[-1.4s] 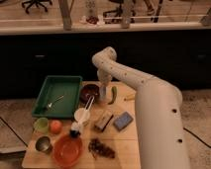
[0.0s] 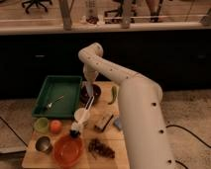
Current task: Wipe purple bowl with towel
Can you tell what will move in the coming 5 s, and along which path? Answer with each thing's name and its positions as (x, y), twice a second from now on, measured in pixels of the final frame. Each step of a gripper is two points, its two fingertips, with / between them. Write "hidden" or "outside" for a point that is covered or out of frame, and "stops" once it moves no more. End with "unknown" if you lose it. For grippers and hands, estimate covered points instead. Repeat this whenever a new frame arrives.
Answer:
small blue-grey towel: (90, 90) (92, 91) (94, 92) (95, 93) (91, 92) (87, 95) (91, 96) (95, 93) (92, 93) (87, 94) (88, 97)
robot's right gripper: (91, 83)/(90, 83) (86, 88)/(84, 88) (95, 89)/(94, 89) (98, 86)/(96, 86) (90, 86)/(88, 86) (87, 90)/(85, 90) (91, 92)/(89, 93) (97, 89)/(95, 89) (93, 85)/(91, 85) (84, 88)/(83, 88) (88, 92)/(86, 92)

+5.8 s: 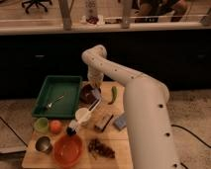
robot's right gripper: (97, 90)/(95, 90) (95, 87)/(94, 87) (93, 87)/(91, 87) stops

